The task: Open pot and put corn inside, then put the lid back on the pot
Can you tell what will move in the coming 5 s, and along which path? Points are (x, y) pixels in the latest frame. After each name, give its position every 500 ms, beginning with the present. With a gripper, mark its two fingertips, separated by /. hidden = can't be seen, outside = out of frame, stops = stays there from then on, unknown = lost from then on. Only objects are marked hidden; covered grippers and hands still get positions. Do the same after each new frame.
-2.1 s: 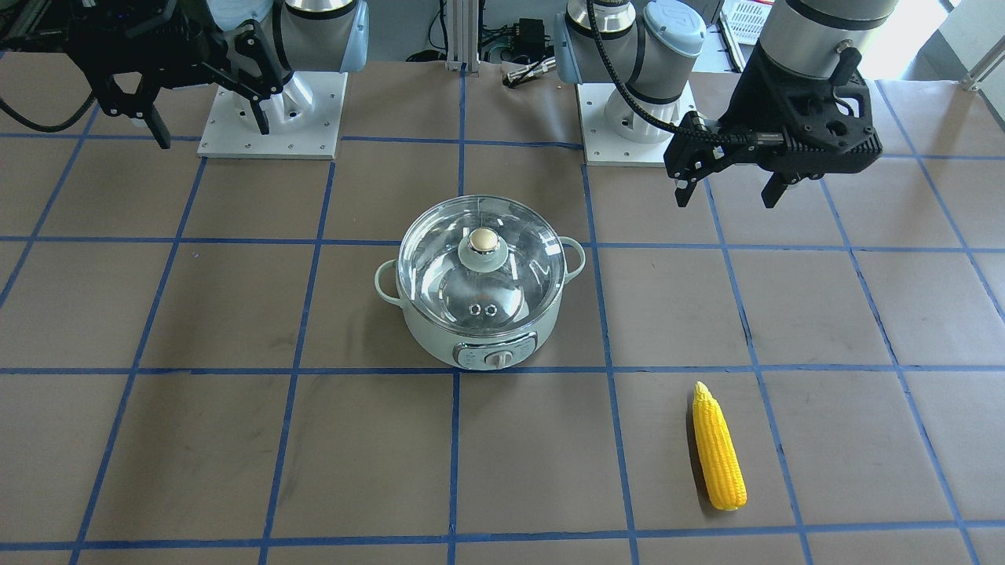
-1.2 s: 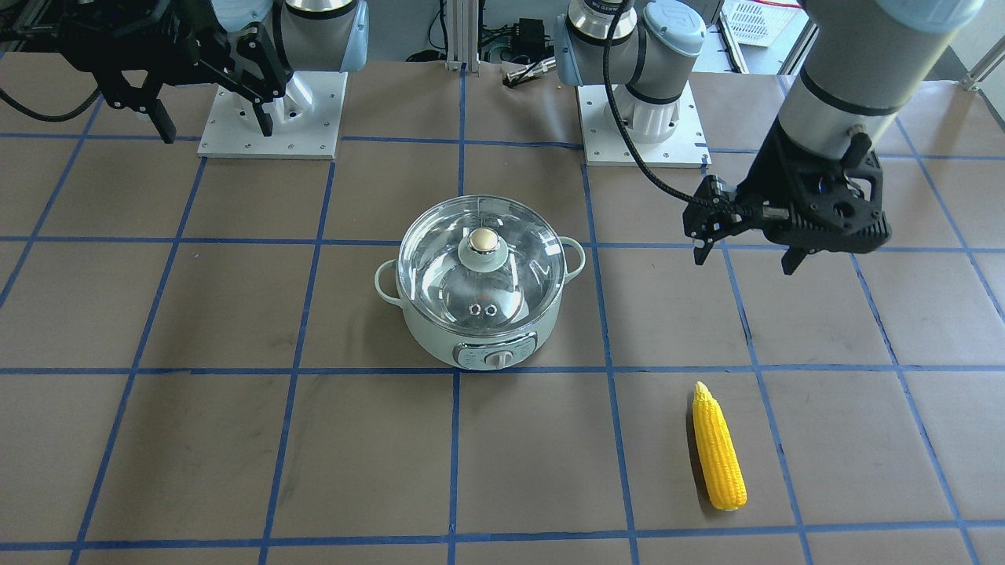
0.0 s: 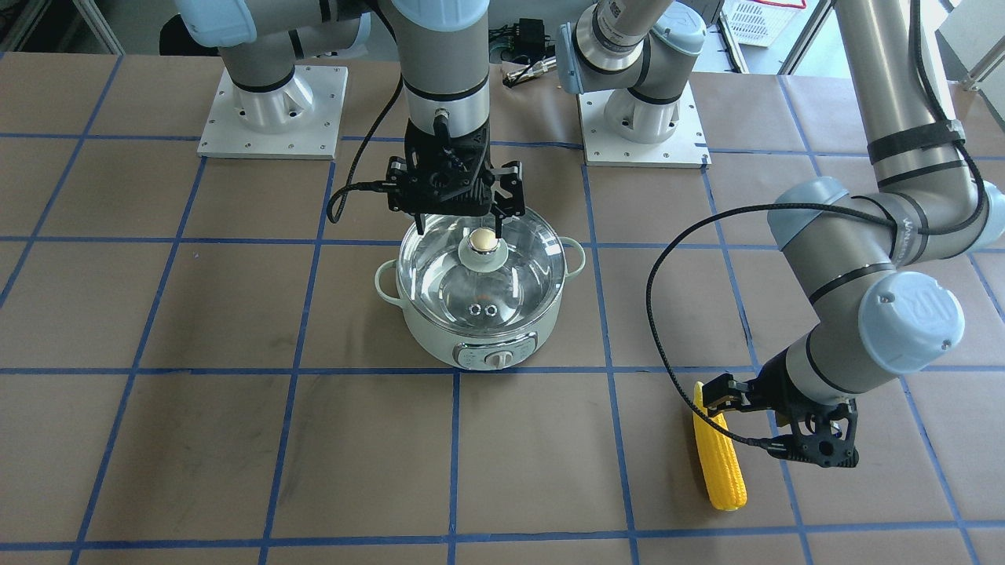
glass pot lid with knob: (480, 261) (480, 261) (480, 261) (480, 261) (480, 261) (480, 261) (480, 261) (402, 258) (319, 256) (236, 254) (151, 243)
yellow corn cob: (718, 447) (718, 447) (719, 443) (725, 430) (735, 410) (748, 378) (755, 347) (705, 325) (652, 303) (597, 282) (508, 253)
robot's left gripper: (773, 423)/(710, 415) (752, 431)/(694, 426) (740, 440)/(685, 440) (714, 435)/(690, 437) (732, 406)/(707, 410) (740, 370)/(720, 372) (745, 338)/(724, 341) (741, 324)/(721, 327) (700, 310)/(679, 313) (597, 273)/(574, 275) (514, 238)/(493, 237)
robot's right gripper: (493, 239)/(421, 234) (507, 250)/(443, 242) (508, 254)/(444, 247) (506, 254)/(443, 248) (507, 255)/(444, 252) (497, 258)/(453, 257) (495, 258)/(461, 257) (501, 255)/(467, 255) (444, 246)/(405, 246) (251, 229)/(205, 230) (154, 214)/(106, 217)

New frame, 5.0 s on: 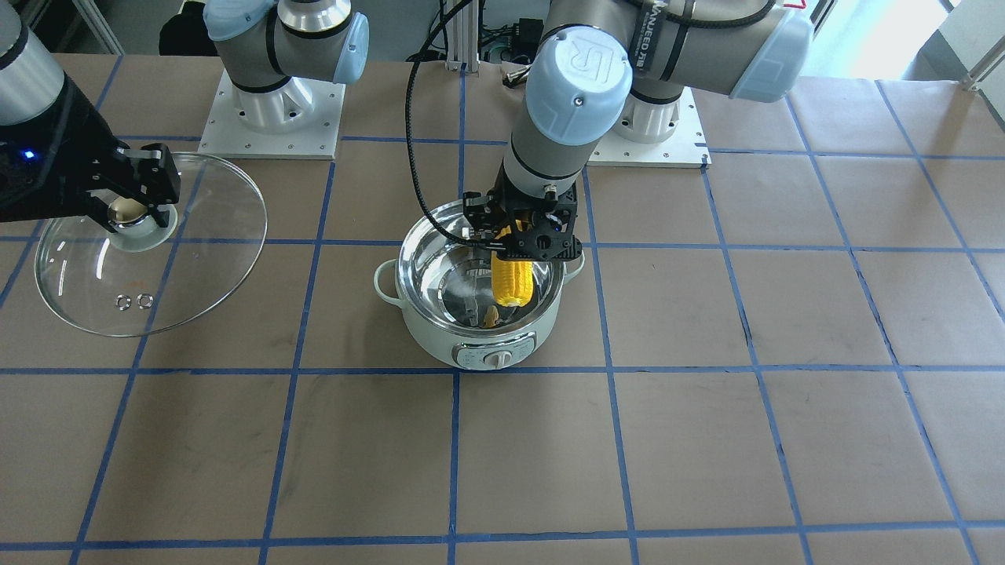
glass pot lid with knob: (151, 243) (147, 245) (149, 244) (150, 244) (167, 241) (267, 237) (370, 246) (473, 256) (482, 259) stops
yellow corn cob: (509, 253) (500, 260) (496, 272) (496, 281) stops
robot's left gripper: (516, 239)/(495, 238) (506, 243)/(486, 243) (501, 251)/(480, 252) (519, 245)/(463, 248) (564, 262)/(501, 262) (696, 295)/(625, 291) (809, 286)/(732, 289) (794, 245)/(718, 247) (773, 226)/(696, 226) (765, 222)/(688, 221) (753, 226)/(678, 224)
robot's right gripper: (156, 214)/(108, 217) (149, 215)/(101, 218) (152, 216)/(104, 219) (153, 215)/(105, 218) (163, 213)/(115, 216) (268, 214)/(224, 215) (418, 224)/(379, 224) (490, 241)/(454, 240) (505, 251)/(470, 251) stops

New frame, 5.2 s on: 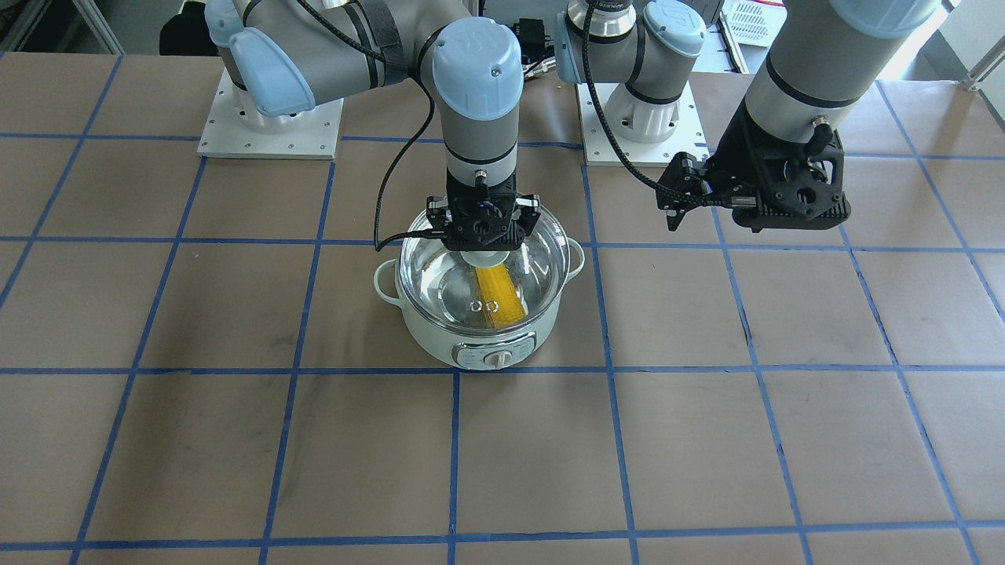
robot's right gripper: (499, 254)/(466, 253) (496, 255)/(463, 254) (497, 256)/(463, 256) (490, 262)/(456, 261) (497, 266)/(454, 265) (432, 251)/(356, 254) (288, 146)/(196, 157) (261, 127)/(166, 139) stops

